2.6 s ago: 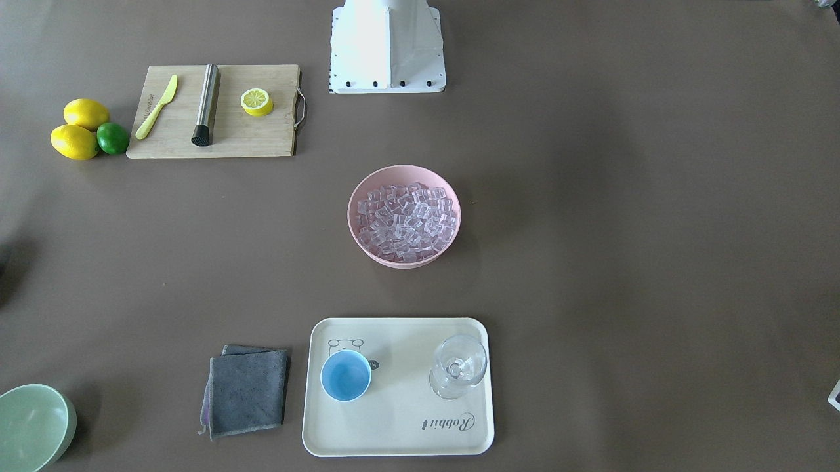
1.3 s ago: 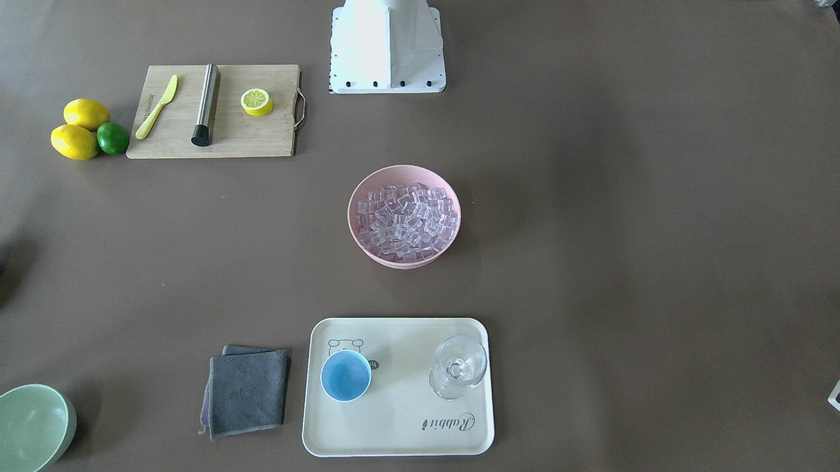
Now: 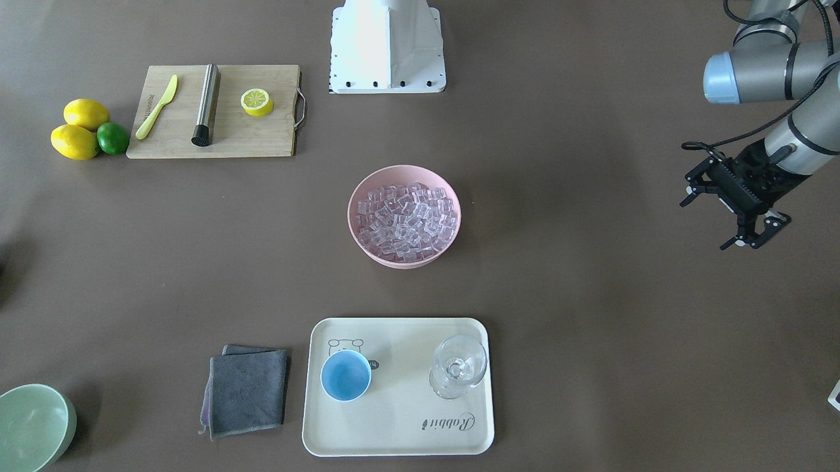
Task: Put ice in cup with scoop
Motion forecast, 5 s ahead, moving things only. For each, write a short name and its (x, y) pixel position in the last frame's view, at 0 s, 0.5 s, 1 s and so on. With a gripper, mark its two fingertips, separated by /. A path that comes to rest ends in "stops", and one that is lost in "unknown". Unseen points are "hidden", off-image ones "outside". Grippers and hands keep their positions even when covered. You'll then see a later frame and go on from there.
metal scoop: hidden hidden hidden hidden hidden hidden hidden (8, 252) (50, 232) (108, 209) (161, 189)
robot's left gripper: (723, 246)/(685, 208) (623, 259)/(604, 221) (585, 259)/(572, 221) (535, 244)/(528, 204) (497, 234)/(492, 193) (488, 231)/(484, 191) (489, 235)/(479, 195) (468, 241)/(459, 201) stops
robot's right gripper: outside outside (5, 202)/outside (14, 208)/outside (14, 208)/outside (8, 208)/outside (13, 205)/(3, 205) (23, 189)/(11, 192) (27, 183)/(14, 188) (43, 160)/(30, 167) (109, 145)/(99, 155)

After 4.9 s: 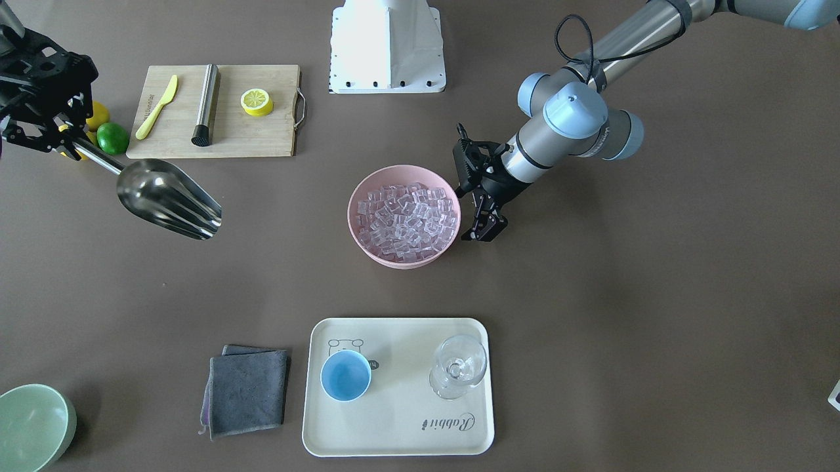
metal scoop: (154, 191) (190, 180) (226, 168) (261, 158) (287, 168) (313, 178) (337, 188) (351, 197) (365, 205) (368, 210) (369, 213)
robot's right gripper: (98, 149)/(88, 159) (132, 117)/(123, 127) (164, 117)/(156, 127) (194, 112)/(187, 122) (241, 108)/(235, 118) (277, 118)/(271, 128) (283, 136)/(278, 146) (294, 144)/(290, 154) (312, 155)/(309, 165) (316, 177)/(313, 186) (299, 185)/(296, 194)

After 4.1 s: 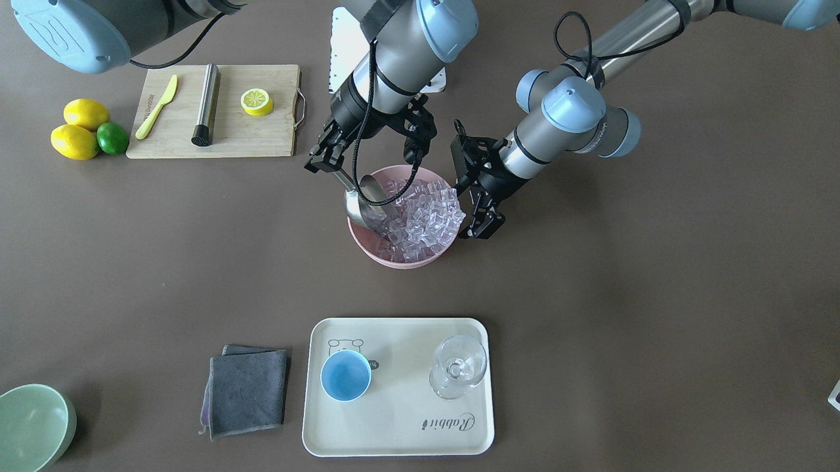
metal scoop: (367, 207) (368, 210) (369, 214) (368, 218) (369, 220) (373, 219) (375, 219) (373, 219) (342, 246) (320, 273) (309, 295)
clear ice cube: (457, 216) (462, 214) (465, 212) hidden hidden hidden hidden hidden (472, 233) stops
robot's left gripper: (459, 240)/(450, 202) (460, 241)/(450, 202) (460, 241)/(451, 203) (461, 241)/(451, 203) (462, 242)/(452, 204) (462, 242)/(453, 204) (463, 243)/(454, 205) (463, 243)/(454, 205) (471, 240)/(462, 202) (492, 239)/(481, 199) (519, 231)/(506, 188)
robot's right gripper: (315, 159)/(312, 168) (314, 180)/(310, 189) (297, 187)/(294, 196) (301, 203)/(298, 212) (309, 206)/(305, 214) (313, 199)/(308, 207) (314, 200)/(309, 208) (319, 195)/(313, 204) (298, 205)/(290, 213) (262, 227)/(251, 235) (246, 252)/(235, 259)

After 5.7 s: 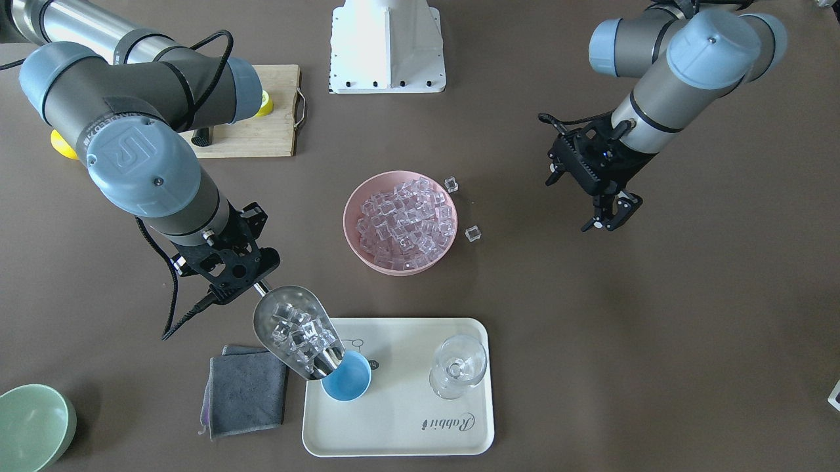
metal scoop: (294, 325) (296, 329) (298, 332) (299, 336) (301, 336) (301, 333) (302, 331) (250, 302) (120, 274) (14, 257) (2, 272)
robot's left gripper: (582, 229)/(550, 187) (708, 231)/(656, 202) (810, 212)/(761, 197) outside outside outside outside outside outside outside outside
robot's right gripper: (249, 250)/(238, 258) (254, 251)/(242, 259) (249, 255)/(237, 263) (247, 251)/(235, 259) (248, 250)/(236, 258) (246, 244)/(234, 253) (243, 241)/(231, 250) (213, 218)/(200, 226) (96, 182)/(80, 186) (34, 181)/(20, 182) (42, 211)/(31, 211)

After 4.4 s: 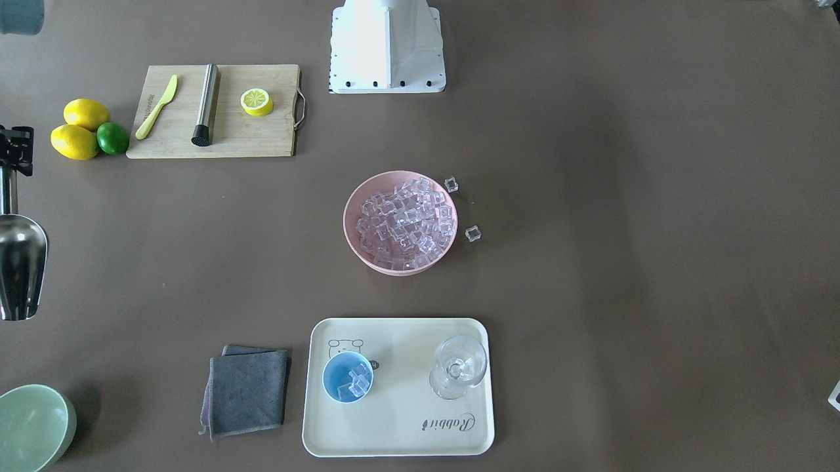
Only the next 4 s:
metal scoop: (17, 253) (5, 268) (11, 272) (26, 272) (41, 271) stops
robot's left gripper: outside outside outside outside/(816, 171) (833, 178)/(787, 174) (813, 184)/(768, 179) (815, 186)/(770, 181) outside/(820, 181) outside
robot's right gripper: (42, 173)/(28, 174) (35, 209)/(23, 209) (60, 211)/(49, 211) (72, 208)/(61, 208) (73, 205)/(60, 206) (70, 198)/(23, 202) outside outside outside

